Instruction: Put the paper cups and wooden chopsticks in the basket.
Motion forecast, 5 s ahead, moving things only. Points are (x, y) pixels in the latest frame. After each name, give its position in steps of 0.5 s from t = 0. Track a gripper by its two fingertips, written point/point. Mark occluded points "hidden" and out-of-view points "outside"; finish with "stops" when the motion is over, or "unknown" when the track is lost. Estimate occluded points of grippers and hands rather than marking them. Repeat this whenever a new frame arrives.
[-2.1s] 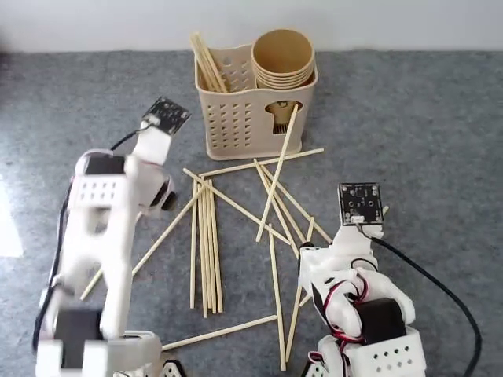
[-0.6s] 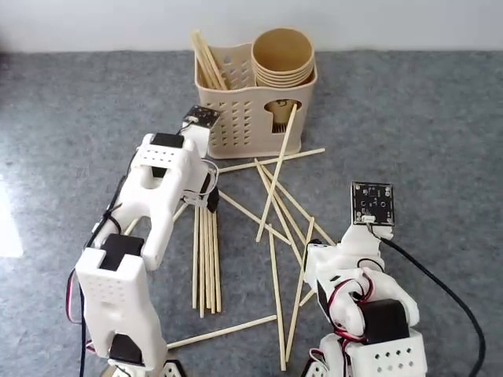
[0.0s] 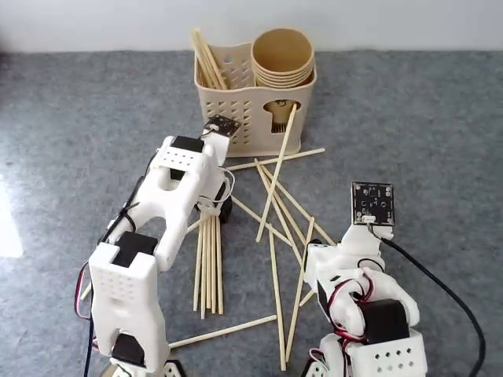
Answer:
wooden chopstick: (209, 244) (196, 240) (183, 236) (181, 204) (180, 163) (176, 124) (171, 91) (185, 42) (204, 39) (215, 53) (218, 68)
wooden chopstick: (240, 205) (245, 203) (250, 201) stops
wooden chopstick: (219, 247) (201, 245) (183, 244) stops
wooden chopstick: (214, 247) (198, 243) (183, 240) (182, 227) (188, 215) (197, 216) (206, 223) stops
wooden chopstick: (204, 251) (191, 246) (177, 240) (173, 211) (170, 185) (169, 180) (175, 200) stops
wooden chopstick: (200, 245) (186, 240) (172, 235) (150, 216) (130, 205) stops
wooden chopstick: (165, 247) (160, 243) (154, 240) (149, 236) (151, 238) (158, 243) stops
left gripper: (193, 215)/(223, 222) (190, 213)/(212, 219) (187, 211)/(200, 215) (180, 181)/(190, 184) (177, 145)/(186, 148) (173, 105)/(183, 106) (167, 62)/(178, 62) (178, 11)/(188, 11) (195, 0)/(205, 0) (192, 1)/(210, 0) (175, 16)/(205, 15)

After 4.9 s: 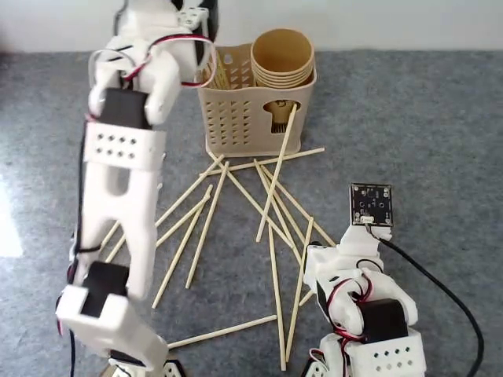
wooden chopstick: (277, 173) (277, 173) (277, 173) (277, 173) (277, 173) (276, 173) (275, 173) (274, 170) (275, 166) (260, 142) (241, 95)
left gripper: (179, 2)/(207, 0) (160, 75)/(194, 77) (145, 121)/(178, 123) (124, 184)/(157, 185) (118, 218)/(148, 220) (118, 225)/(146, 226) stops
right gripper: (314, 241)/(336, 241) (314, 241)/(336, 241) (314, 241)/(336, 241) (313, 238)/(338, 239) (298, 223)/(322, 222) (285, 204)/(309, 203) (274, 186)/(297, 184) (272, 171)/(291, 170) (272, 164)/(281, 163) (254, 135)/(263, 133) (232, 81)/(241, 80)

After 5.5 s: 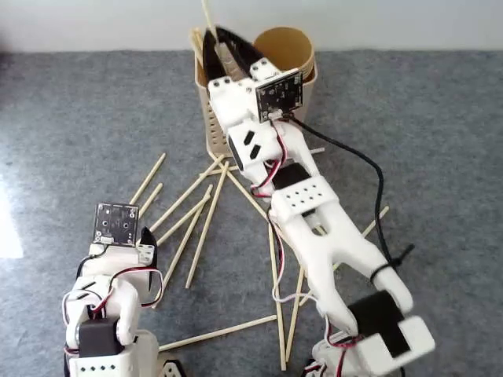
wooden chopstick: (221, 49) (207, 43) (194, 37) (191, 41) (191, 47) (216, 69) stops
right gripper: (209, 28)/(218, 27) (189, 26)/(197, 23) (169, 24)/(177, 20) (166, 26)/(175, 18) (167, 29)/(178, 17) (200, 36)/(211, 26) (228, 71)/(243, 62) (249, 136)/(268, 127) (256, 186)/(277, 178) (269, 221)/(292, 212) (262, 253)/(289, 241)

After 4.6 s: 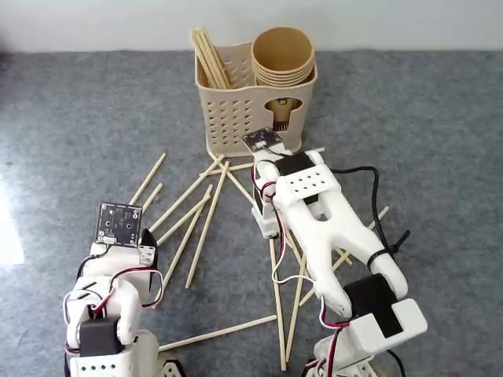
wooden chopstick: (251, 200) (251, 200) (251, 200) (251, 200) (249, 203) (249, 195) (250, 187) (250, 180) (238, 126) (270, 97) (268, 109)
wooden chopstick: (281, 218) (281, 218) (281, 218) (281, 218) (273, 220) (269, 208) (264, 197) (259, 185) (246, 126) (278, 99) (274, 111)
wooden chopstick: (299, 289) (299, 289) (299, 289) (299, 289) (290, 292) (292, 279) (293, 266) (295, 253) (259, 251) (253, 258) (253, 258)
wooden chopstick: (207, 225) (207, 225) (207, 225) (207, 225) (205, 225) (203, 224) (200, 224) stops
right gripper: (272, 228)/(296, 218) (259, 259)/(287, 247) (256, 247)/(289, 245) (266, 237)/(302, 236) (271, 236)/(288, 234) (270, 224)/(285, 221) (270, 213)/(282, 209) (269, 201)/(279, 196) (265, 160)/(275, 156) (295, 138)/(305, 135) (288, 140)/(299, 136)

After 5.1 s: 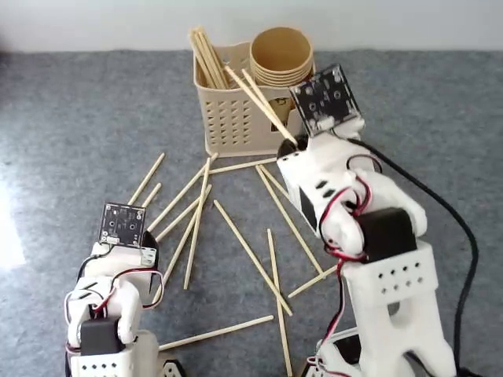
wooden chopstick: (267, 112) (251, 91) (226, 129) (200, 166) (174, 203) stops
wooden chopstick: (273, 114) (257, 95) (237, 121) (217, 148) (196, 174) stops
wooden chopstick: (280, 302) (280, 302) (280, 302) (280, 302) (280, 302) (280, 302) (280, 302) (280, 302) (281, 302) (287, 301) (293, 258)
left gripper: (119, 228)/(147, 230) (119, 228)/(147, 230) (115, 229)/(143, 231) (111, 230)/(138, 232) (107, 232)/(134, 232) (104, 232)/(130, 232) (100, 232)/(130, 232) (97, 233)/(130, 231) (97, 233)/(130, 231) (99, 233)/(131, 231) (101, 232)/(134, 230)
right gripper: (287, 140)/(298, 136) (269, 112)/(279, 109) (269, 128)/(282, 124) (269, 143)/(284, 139) (269, 159)/(287, 154) (240, 204)/(259, 196) (243, 221)/(262, 212) (254, 230)/(274, 221) (266, 232)/(284, 225) (271, 232)/(280, 229) (274, 186)/(283, 183)

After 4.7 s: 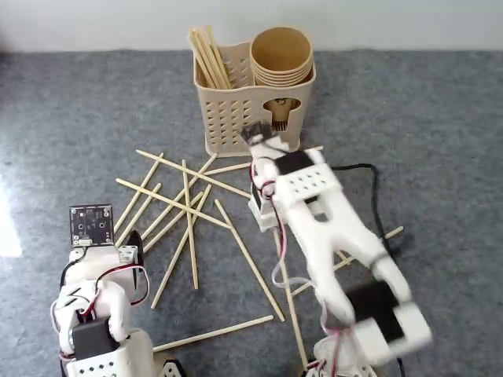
wooden chopstick: (289, 297) (296, 232) (270, 106) (239, 39) (230, 57) (224, 72) stops
left gripper: (101, 232)/(134, 230) (101, 232)/(134, 230) (101, 232)/(134, 230) (101, 232)/(134, 230) (101, 232)/(134, 230) (101, 232)/(134, 230) (101, 232)/(134, 230) (105, 231)/(140, 230) (102, 226)/(138, 226) (97, 201)/(129, 212) (115, 182)/(145, 200)
right gripper: (271, 228)/(280, 225) (275, 159)/(284, 155) (265, 46)/(275, 42) (236, 2)/(246, 1) (232, 23)/(245, 19) (261, 104)/(282, 101) (286, 200)/(307, 196) (303, 242)/(325, 240) (321, 245)/(343, 246) stops

